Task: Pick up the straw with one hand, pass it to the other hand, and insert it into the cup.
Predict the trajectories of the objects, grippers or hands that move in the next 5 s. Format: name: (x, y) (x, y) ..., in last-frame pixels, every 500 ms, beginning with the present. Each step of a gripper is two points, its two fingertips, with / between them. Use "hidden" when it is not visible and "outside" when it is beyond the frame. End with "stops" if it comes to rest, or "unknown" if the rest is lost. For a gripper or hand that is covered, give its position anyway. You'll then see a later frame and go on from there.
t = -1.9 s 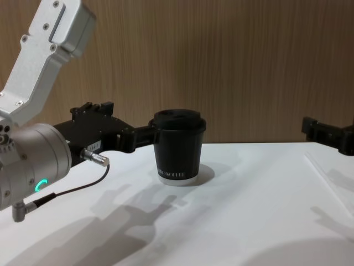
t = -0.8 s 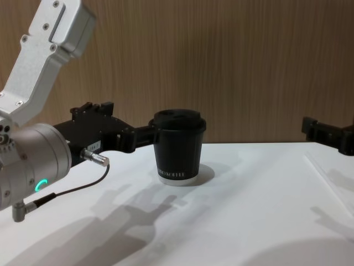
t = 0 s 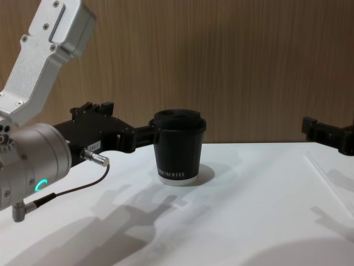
white straw: (331, 186) (331, 186) (331, 186) (331, 186) (331, 186) (331, 186) (331, 186) (331, 186) (331, 186) (331, 186) (319, 184)
right gripper: (306, 125)/(353, 123) (306, 132)/(353, 130) (306, 145)/(353, 142) (306, 156)/(353, 154) (307, 167)/(353, 165) (309, 178)/(353, 176) (310, 185)/(353, 183) (311, 190)/(353, 188) (313, 195)/(353, 192) (322, 194)/(352, 191) (335, 194)/(343, 193)

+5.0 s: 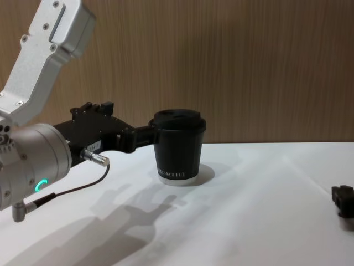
white straw: (319, 184) (319, 179) (318, 154) (315, 108) (307, 62) (303, 38) (299, 26) (299, 22) (302, 21) stops
left gripper: (156, 134)/(110, 108) (156, 134)/(110, 108) (156, 134)/(110, 108) (156, 134)/(110, 108) (156, 134)/(110, 108) (156, 134)/(110, 108) (156, 134)/(110, 108) (161, 133)/(115, 106) (173, 110)/(127, 86) (188, 72)/(143, 56) (203, 34)/(158, 25)
right gripper: (335, 194)/(343, 193) (337, 190)/(344, 189) (339, 169)/(345, 168) (340, 129)/(345, 127) (335, 86)/(340, 81) (327, 57)/(332, 51) (319, 40)/(324, 32) (315, 34)/(321, 23) (316, 31)/(321, 20) (316, 31)/(322, 18) (317, 30)/(323, 17)

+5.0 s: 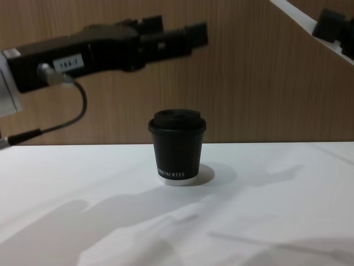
white straw: (304, 21) (304, 21) (304, 21) (304, 21) (304, 21) (304, 21) (302, 22) (301, 22) (295, 24) (278, 37) (259, 24)
right gripper: (317, 30)/(323, 17) (317, 30)/(323, 17) (317, 30)/(323, 17) (317, 30)/(323, 17) (317, 30)/(323, 17) (317, 30)/(323, 17) (314, 30)/(321, 15) (312, 30)/(319, 14) (306, 34)/(318, 8) (307, 39)/(320, 7) (307, 39)/(320, 7)

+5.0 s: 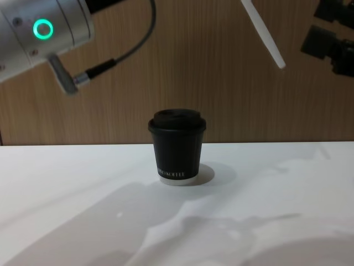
white straw: (259, 24) (236, 12) (204, 15) (183, 23) (175, 37) (173, 44) (170, 40) (164, 51) (159, 56) stops
left gripper: outside outside outside outside outside (169, 4)/(163, 4) (167, 1)/(160, 1) (162, 6)/(155, 6) (158, 9)/(151, 9) stops

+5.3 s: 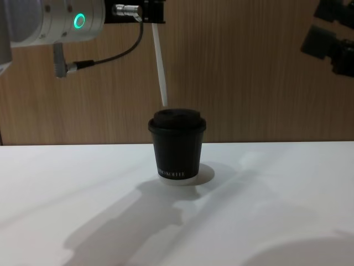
white straw: (159, 58) (159, 60) (163, 63) (163, 68) (165, 73) (167, 77) (165, 81) (163, 83) stops
left gripper: (158, 13)/(151, 13) (159, 17)/(152, 17) (162, 22)/(155, 22) (163, 28)/(155, 28) (167, 34)/(158, 34) (171, 41)/(160, 41) (183, 43)/(150, 44) (196, 40)/(145, 42) (207, 34)/(151, 37) (213, 37)/(158, 40) (219, 40)/(165, 43)
right gripper: (307, 39)/(320, 7) (307, 39)/(320, 7) (307, 39)/(320, 7) (307, 39)/(320, 7) (307, 39)/(320, 7) (307, 39)/(320, 7) (307, 39)/(320, 7) (302, 26)/(318, 4) (293, 1)/(315, 0) (274, 0)/(301, 0) (255, 0)/(287, 0)

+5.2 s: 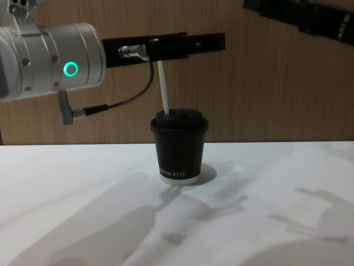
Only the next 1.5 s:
left gripper: (222, 42)/(168, 44) (224, 45)/(170, 47) (226, 47)/(172, 50) (228, 50)/(175, 53)
right gripper: (247, 0)/(281, 0) (244, 5)/(279, 4) (241, 10)/(277, 8) (237, 16)/(275, 13)

